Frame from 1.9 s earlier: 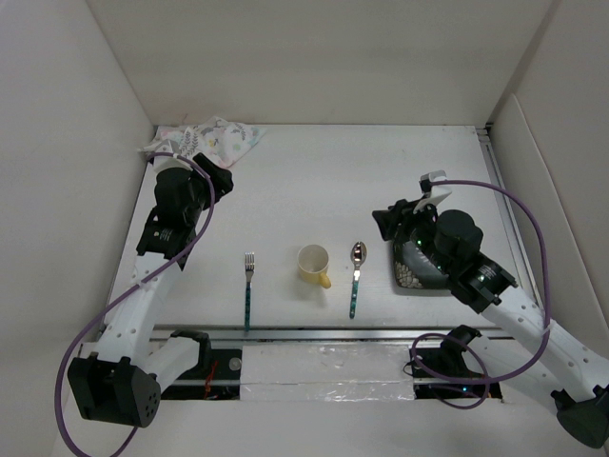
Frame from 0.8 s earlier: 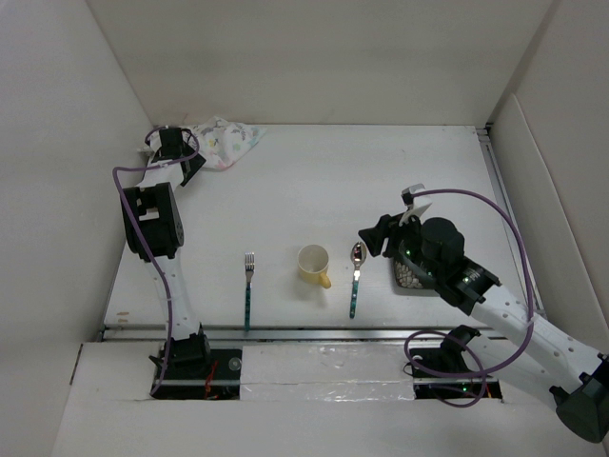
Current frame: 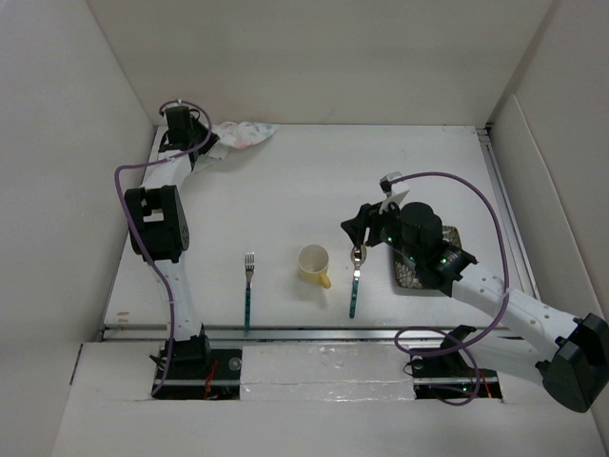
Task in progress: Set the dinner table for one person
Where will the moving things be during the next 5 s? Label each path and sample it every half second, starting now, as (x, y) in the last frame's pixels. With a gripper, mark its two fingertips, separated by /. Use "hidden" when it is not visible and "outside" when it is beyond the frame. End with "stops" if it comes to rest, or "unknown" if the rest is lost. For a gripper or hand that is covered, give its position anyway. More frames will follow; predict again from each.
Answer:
animal print placemat: (225, 142) (228, 113) (296, 156) (302, 150) (304, 148) (304, 148) (299, 158) (282, 233) (298, 159) (300, 131) (276, 189)
robot's left gripper: (216, 137)/(218, 135) (221, 56)/(223, 55) (286, 130)/(296, 125) (248, 160)/(251, 159) (275, 206)/(292, 202) (288, 193)/(301, 189) (287, 186)/(289, 186) (279, 181)/(282, 180) (301, 72)/(304, 71) (271, 51)/(274, 50) (234, 120)/(237, 118)
robot's right gripper: (341, 222)/(356, 216) (342, 202)/(362, 195) (328, 208)/(350, 202) (344, 197)/(344, 197) (342, 204)/(353, 202) (347, 203)/(359, 201) (346, 206)/(370, 204) (326, 206)/(328, 206) (327, 190)/(347, 185) (349, 172)/(376, 169) (323, 202)/(348, 202)

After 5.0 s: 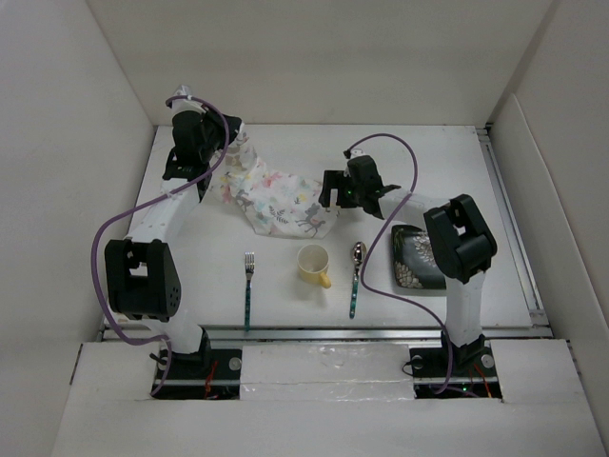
animal print placemat: (274, 193) (277, 184) (312, 141) (300, 175) (298, 175) (297, 175) (298, 175) (299, 175) (302, 179) (292, 170) (306, 188)
robot's left gripper: (235, 119)/(238, 117) (236, 110)/(238, 109) (216, 92)/(218, 90) (241, 150)/(244, 149) (241, 157)/(243, 155) (241, 156)/(244, 155) (242, 155)/(245, 154) (242, 155)/(245, 154) (241, 155)/(244, 154) (211, 108)/(213, 106) (206, 117)/(209, 116)
robot's right gripper: (322, 200)/(346, 199) (341, 198)/(341, 198) (395, 89)/(395, 89) (394, 161)/(402, 162) (360, 200)/(372, 200) (353, 202)/(362, 202) (360, 200)/(370, 200) (360, 200)/(370, 200) (365, 201)/(365, 201) (418, 127)/(418, 127) (443, 122)/(443, 122)

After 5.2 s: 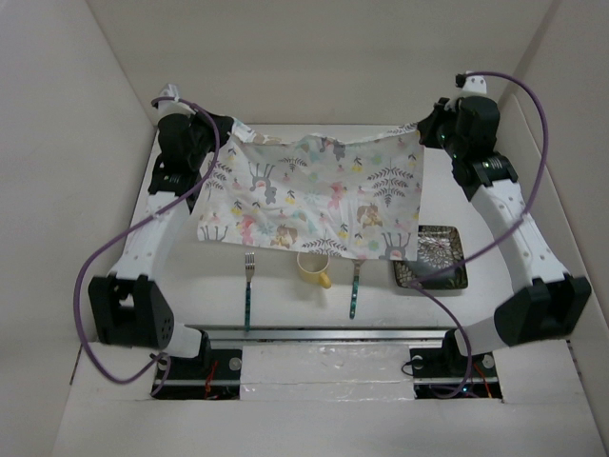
animal print placemat: (312, 195) (319, 102) (319, 161) (310, 177) (311, 182) stops
dark floral square plate: (429, 257) (429, 257) (429, 257) (429, 257) (429, 257) (429, 257) (429, 257) (428, 257) (424, 256) (416, 247) (370, 212)
robot's left gripper: (227, 118)/(229, 116) (220, 96)/(222, 95) (233, 187)/(234, 185) (224, 208)/(231, 197) (203, 183)/(215, 168) (227, 184)/(240, 173) (241, 147)/(258, 137) (233, 166)/(251, 166) (239, 178)/(257, 179) stops
robot's right gripper: (419, 121)/(419, 121) (427, 85)/(427, 85) (403, 195)/(403, 195) (404, 205)/(404, 205) (406, 196)/(418, 200) (425, 207)/(426, 208) (475, 238)/(487, 253) (457, 241)/(469, 256) (449, 252)/(454, 259) (445, 256)/(445, 256) (429, 226)/(429, 226)

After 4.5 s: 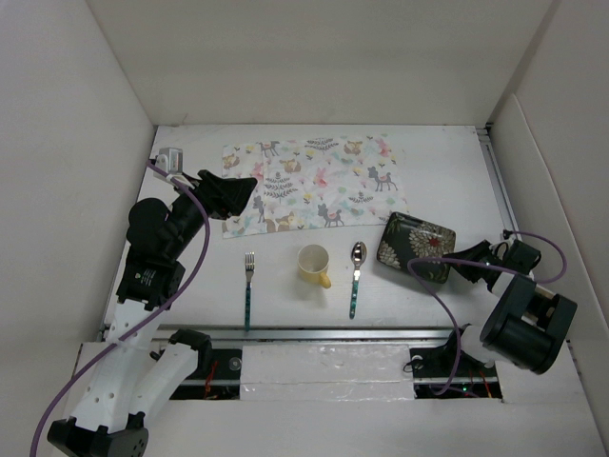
dark floral square plate: (417, 248) (367, 210) (325, 178) (308, 171) (307, 176) stops
yellow mug: (313, 265) (313, 265) (313, 265) (313, 265) (313, 265) (313, 265) (313, 265) (316, 261) (344, 197) (376, 137) (381, 143)
robot's left gripper: (236, 178)/(254, 178) (238, 181)/(256, 181) (235, 199)/(238, 198) (234, 199)/(240, 199) (235, 200)/(241, 199) (234, 200)/(242, 199) (236, 200)/(244, 200) (235, 200)/(244, 200) (236, 201)/(245, 201) stops
robot's right gripper: (445, 256)/(445, 256) (429, 226)/(429, 226) (344, 162)/(344, 162) (332, 169)/(332, 169) (329, 175)/(333, 179) (341, 154)/(357, 160) (319, 233)/(334, 226) (322, 256)/(326, 255) (359, 175)/(359, 175) (386, 136)/(386, 136) (398, 131)/(398, 131)

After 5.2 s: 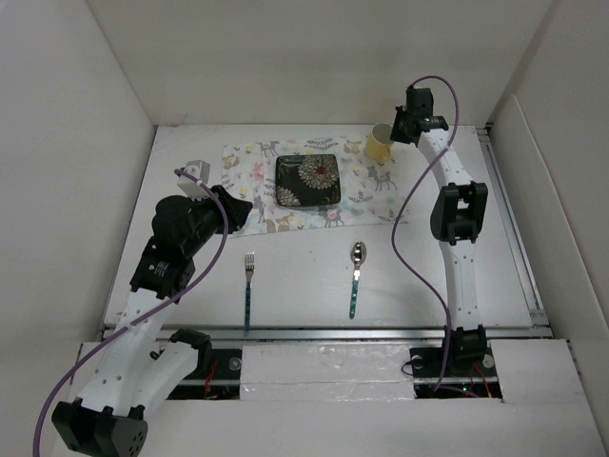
spoon with teal handle: (356, 276) (356, 276) (356, 276) (355, 276) (351, 275) (354, 261) (362, 208) (360, 177) stops
robot's left gripper: (242, 203)/(251, 203) (243, 204)/(252, 203) (248, 203)/(251, 203) (245, 202)/(253, 203) (246, 204)/(254, 204) (247, 204)/(255, 205) (247, 205)/(255, 205) (247, 205)/(256, 206) (245, 205)/(257, 205) (237, 214)/(254, 211) (252, 242)/(267, 242)
robot's right gripper: (394, 138)/(394, 138) (387, 129)/(399, 131) (388, 140)/(388, 140) (339, 275)/(356, 271) (349, 291)/(361, 291) (352, 287)/(352, 287) (369, 214)/(370, 215) (358, 180)/(359, 180) (357, 189)/(362, 189) (351, 171)/(374, 171) (357, 187)/(380, 185)

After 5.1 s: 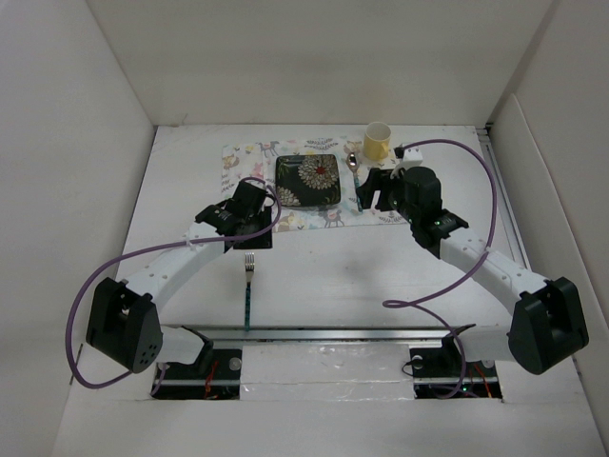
fork with teal handle: (248, 288) (248, 288) (248, 288) (254, 288) (261, 257) (274, 187) (263, 176) (256, 181) stops
robot's left gripper: (252, 244)/(268, 244) (241, 288)/(259, 284) (242, 297)/(257, 292) (251, 295)/(259, 292) (255, 271)/(260, 270) (272, 185)/(276, 184) (260, 179)/(264, 179) (254, 185)/(258, 185) (249, 186)/(259, 185) (239, 163)/(264, 157) (199, 201)/(235, 196)
robot's right gripper: (358, 188)/(381, 186) (366, 186)/(388, 185) (365, 186)/(386, 185) (367, 185)/(388, 184) (371, 184)/(392, 183) (369, 188)/(389, 188) (366, 190)/(387, 190) (362, 194)/(383, 193) (359, 196)/(380, 195) (376, 192)/(376, 192) (424, 180)/(436, 182)

